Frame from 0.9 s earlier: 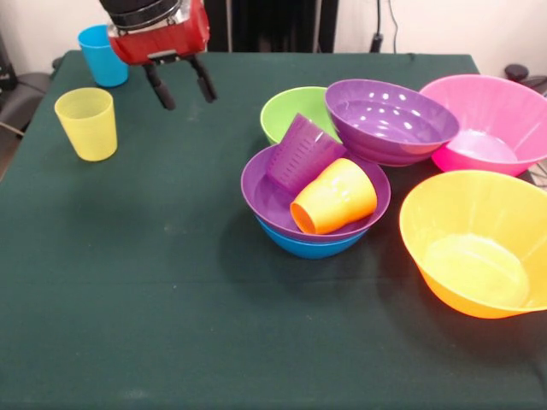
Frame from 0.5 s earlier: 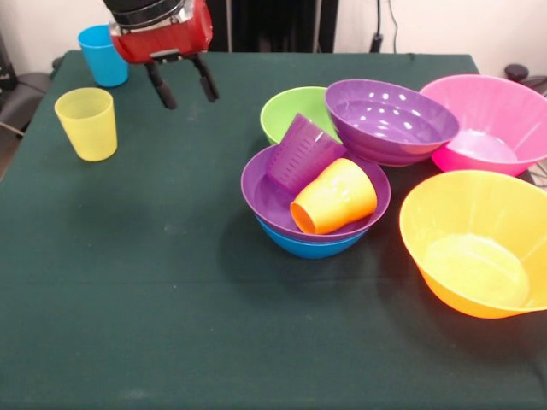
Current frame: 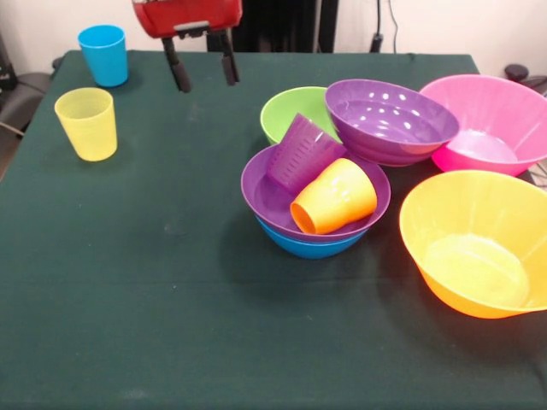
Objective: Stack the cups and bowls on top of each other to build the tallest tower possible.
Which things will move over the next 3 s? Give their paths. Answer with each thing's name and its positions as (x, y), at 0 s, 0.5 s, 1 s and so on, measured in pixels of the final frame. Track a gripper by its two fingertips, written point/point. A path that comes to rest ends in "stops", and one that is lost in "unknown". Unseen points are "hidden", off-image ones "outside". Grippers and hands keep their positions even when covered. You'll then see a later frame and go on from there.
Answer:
gripper: (228, 84)/(193, 90) (230, 71)/(193, 76) (236, 65)/(199, 70) (242, 63)/(205, 68) (247, 66)/(211, 72) (249, 48)/(212, 54) (246, 44)/(208, 49)

